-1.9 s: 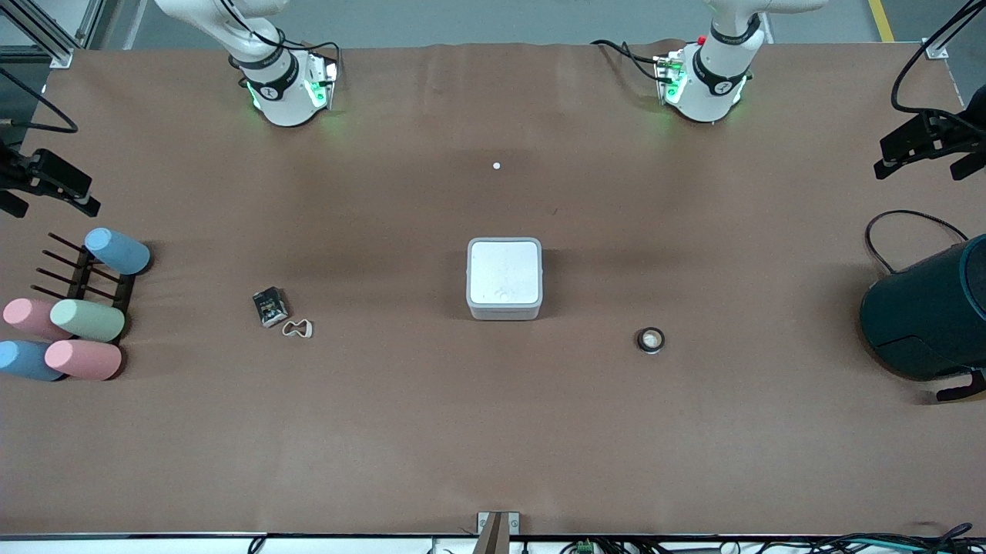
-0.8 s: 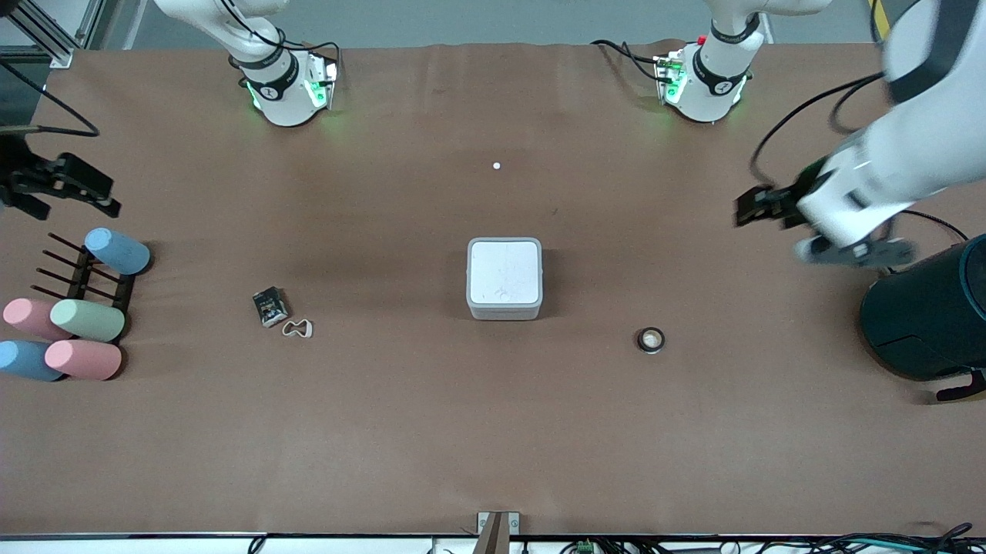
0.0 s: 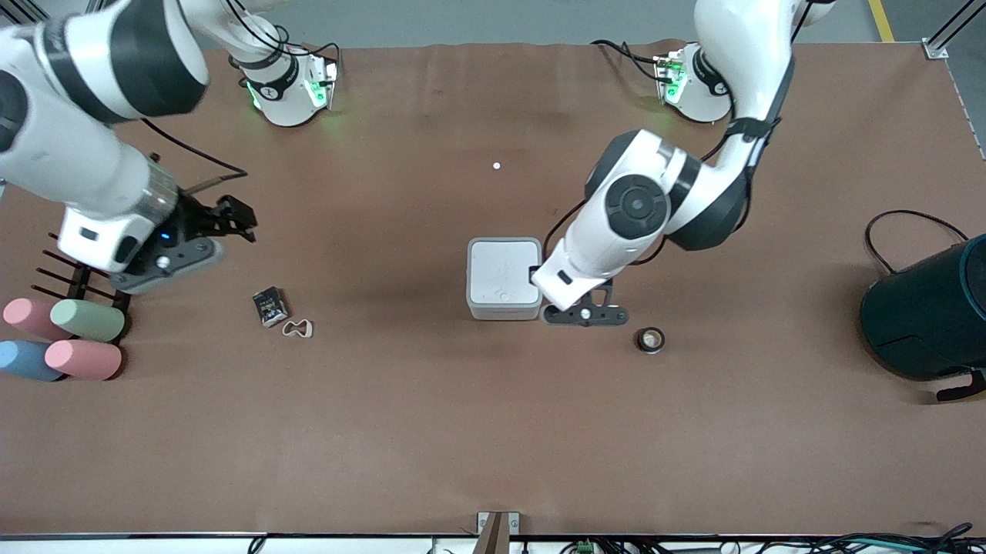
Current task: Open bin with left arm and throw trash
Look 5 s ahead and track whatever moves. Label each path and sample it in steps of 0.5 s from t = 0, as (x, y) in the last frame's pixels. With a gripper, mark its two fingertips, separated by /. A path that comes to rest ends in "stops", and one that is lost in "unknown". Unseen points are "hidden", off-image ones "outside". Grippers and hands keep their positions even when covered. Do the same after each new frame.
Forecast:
white bin lid: (504, 272) (504, 272) (504, 272) (504, 263) (504, 239) stops
robot's left gripper: (552, 290)/(553, 290) (504, 287)/(505, 287) (500, 285)/(501, 285) (519, 292)/(520, 292) (626, 328)/(648, 328) (622, 325)/(664, 327) (629, 332)/(670, 334) (635, 335)/(671, 336) (639, 342)/(678, 342) (635, 342)/(673, 343) (640, 344)/(664, 345)
robot's right gripper: (196, 260)/(251, 238) (262, 293)/(307, 264) (279, 327)/(318, 296) (269, 350)/(300, 318) (289, 349)/(318, 319) (295, 343)/(319, 316) (303, 336)/(314, 324) (307, 331)/(309, 330) (335, 334)/(337, 332) (425, 307)/(427, 306) (488, 273)/(491, 272)

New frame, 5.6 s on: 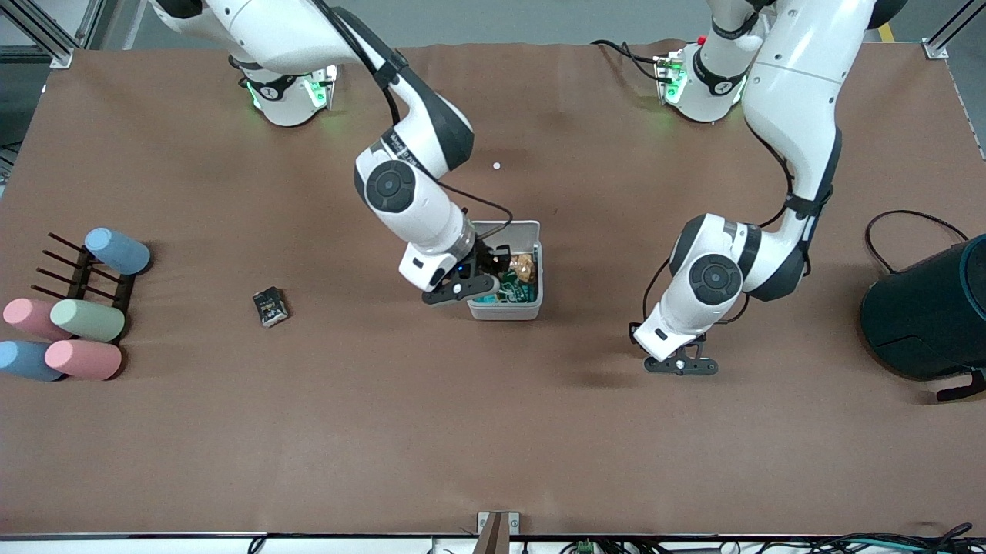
robot's left gripper: (643, 345)/(667, 346) (625, 339)/(650, 340) (548, 310)/(574, 307) (500, 282)/(525, 279) (494, 281)/(518, 278) (489, 287)/(513, 284) (474, 289)/(518, 283) (532, 289)/(581, 283) (647, 294)/(701, 283) (737, 251)/(796, 243) (801, 228)/(863, 221)
robot's right gripper: (487, 280)/(500, 277) (408, 308)/(446, 294) (329, 325)/(366, 307) (285, 315)/(322, 297) (241, 319)/(279, 303) (241, 320)/(279, 303) (249, 318)/(284, 302) (261, 314)/(282, 304) (270, 312)/(286, 304) (317, 319)/(333, 312) (412, 291)/(431, 289)

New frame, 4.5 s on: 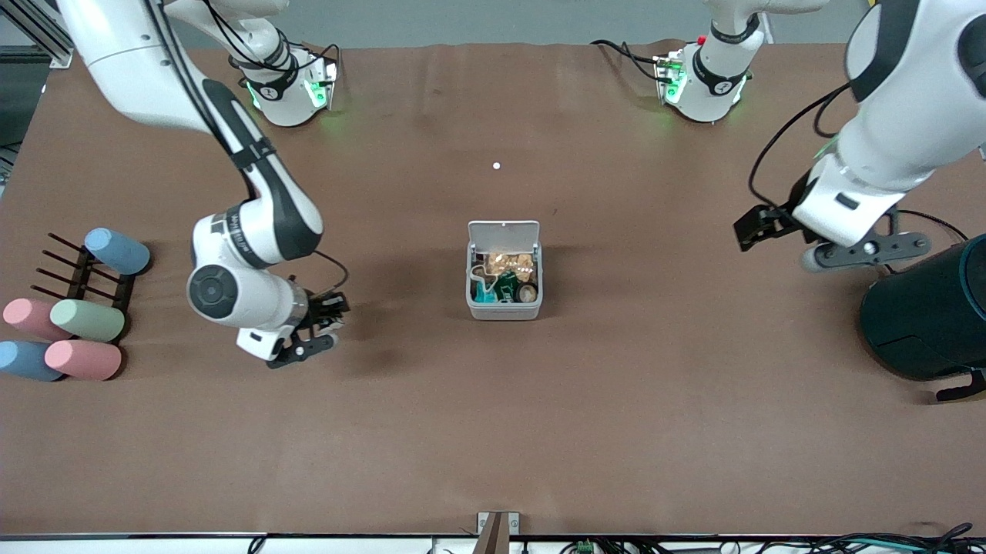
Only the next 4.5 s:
small black packet: hidden (456, 271) (478, 268) (500, 266) (506, 269) stops
robot's left gripper: (743, 247)/(802, 239) (805, 228)/(868, 221) (832, 227)/(897, 222) (835, 200)/(902, 195) (840, 185)/(907, 181) (839, 186)/(907, 183) (840, 184)/(909, 183) stops
robot's right gripper: (322, 319)/(339, 313) (418, 288)/(437, 286) (467, 261)/(486, 262) (483, 262)/(504, 264) (476, 264)/(512, 267) (439, 281)/(480, 285) (351, 296)/(399, 294) (221, 285)/(274, 284) (76, 215)/(136, 217) (18, 186)/(86, 186)

